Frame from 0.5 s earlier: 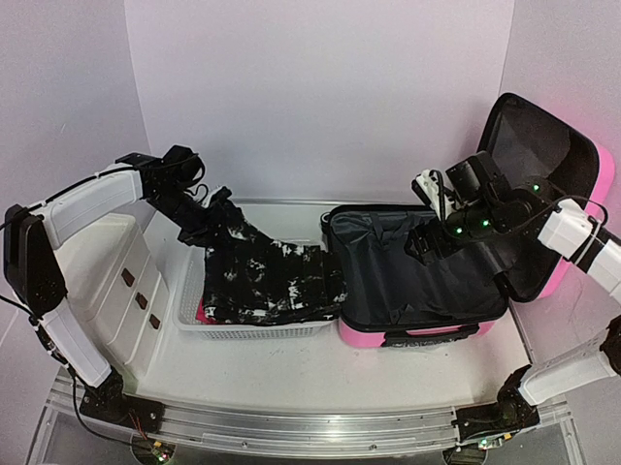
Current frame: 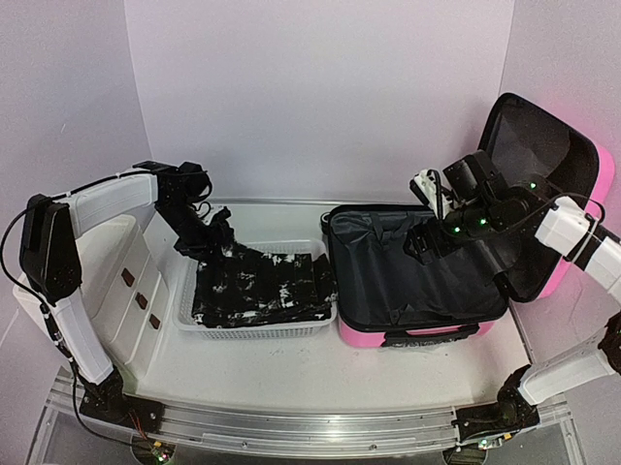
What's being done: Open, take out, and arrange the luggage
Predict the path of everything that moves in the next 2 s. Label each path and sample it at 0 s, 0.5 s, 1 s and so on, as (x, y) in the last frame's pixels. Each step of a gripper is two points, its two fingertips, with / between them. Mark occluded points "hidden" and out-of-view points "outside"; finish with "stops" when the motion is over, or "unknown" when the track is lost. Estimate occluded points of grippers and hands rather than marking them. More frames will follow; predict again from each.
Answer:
robot's left gripper: (220, 264)/(222, 264) (220, 255)/(222, 255) (183, 244)/(205, 246) (184, 199)/(207, 197) (82, 97)/(107, 92)
robot's right gripper: (406, 249)/(438, 233) (403, 253)/(435, 237) (316, 267)/(339, 259) (319, 286)/(351, 270) (472, 175)/(512, 162)

